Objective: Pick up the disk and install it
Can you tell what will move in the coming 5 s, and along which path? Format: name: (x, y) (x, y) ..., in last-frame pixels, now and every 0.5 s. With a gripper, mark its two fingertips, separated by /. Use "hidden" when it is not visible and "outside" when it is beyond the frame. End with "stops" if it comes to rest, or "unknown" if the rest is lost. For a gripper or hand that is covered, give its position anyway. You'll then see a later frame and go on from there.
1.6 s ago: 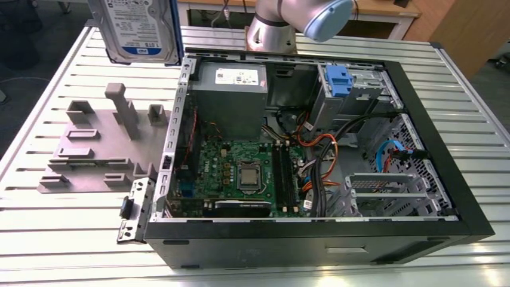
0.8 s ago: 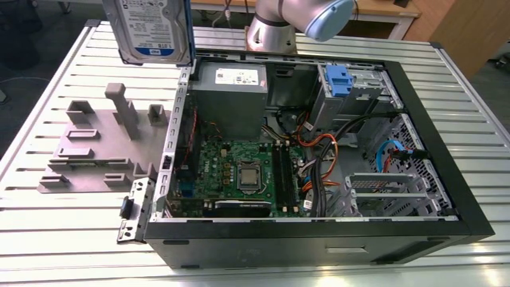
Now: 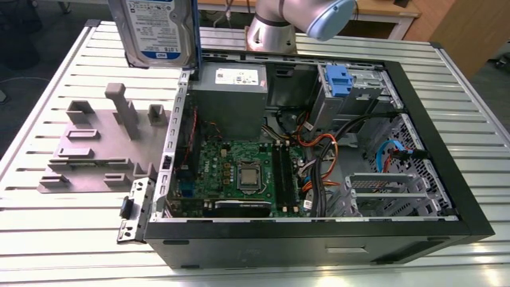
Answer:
hard disk in blue caddy: (155, 22) (159, 26) (163, 29) (174, 31) (189, 32) (205, 33) (220, 34) (232, 35) (242, 37) (248, 38) (254, 40)
gripper: outside outside/(118, 0) outside/(124, 4) outside/(139, 5) outside/(157, 6) outside/(174, 7) outside/(192, 9) outside/(207, 10) (216, 2)/(215, 12) (217, 6)/(216, 17) (223, 8)/(222, 18)

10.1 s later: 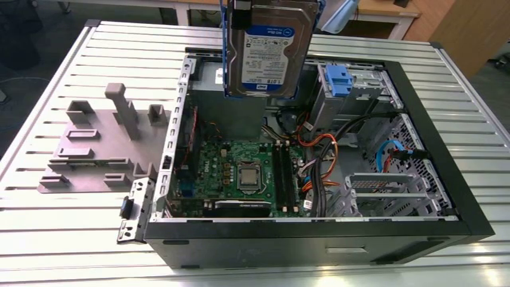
hard disk in blue caddy: (269, 49) (270, 49) (271, 49) (272, 50) (274, 50) (275, 51) (276, 52) stops
gripper: (241, 17)/(241, 29) (242, 17)/(242, 29) (245, 17)/(245, 29) (248, 17)/(249, 29) (249, 17)/(249, 29) (249, 18)/(249, 30) (249, 20)/(250, 31) stops

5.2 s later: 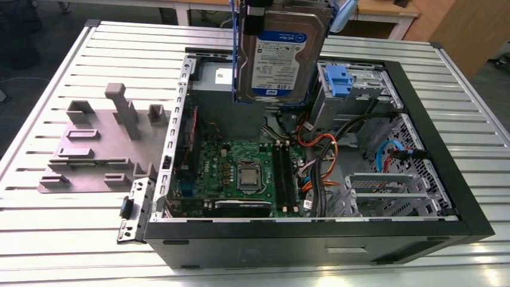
hard disk in blue caddy: (280, 53) (281, 54) (282, 55) (283, 57) (287, 58) (290, 59) (294, 60) (294, 62) (295, 66) (298, 70) (306, 71)
gripper: (253, 22)/(254, 34) (254, 22)/(255, 34) (255, 23)/(256, 35) (255, 27)/(256, 39) (255, 28)/(256, 40) (260, 28)/(261, 41) (266, 29)/(268, 41) (267, 31)/(269, 44) (268, 36)/(269, 50) (269, 40)/(271, 54) (278, 41)/(280, 55)

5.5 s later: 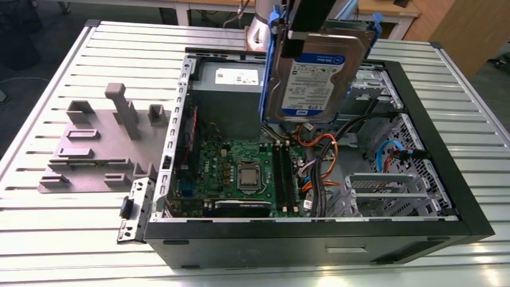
hard disk in blue caddy: (315, 72) (317, 74) (320, 77) (323, 79) (326, 83) (329, 87) (333, 92) (338, 96) (344, 98) (351, 101) (357, 104)
gripper: (288, 42)/(291, 56) (293, 42)/(296, 56) (294, 44)/(297, 59) (295, 49)/(298, 64) (296, 55)/(300, 70) (299, 59)/(302, 75) (302, 63)/(306, 79) (308, 66)/(312, 83) (315, 69)/(320, 86) (322, 72)/(327, 90) (327, 75)/(333, 93)

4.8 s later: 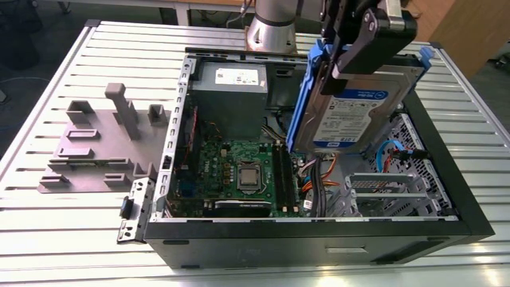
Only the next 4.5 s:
hard disk in blue caddy: (355, 102) (360, 106) (364, 110) (367, 111) (369, 111) (371, 112) (375, 114) (380, 119) (388, 121) (392, 123)
gripper: (325, 74)/(331, 91) (331, 78)/(336, 95) (335, 82)/(341, 100) (335, 82)/(341, 100) (335, 82)/(341, 100) (341, 83)/(347, 101) (346, 86)/(353, 104) (350, 91)/(357, 109) (358, 94)/(365, 112) (365, 97)/(373, 116)

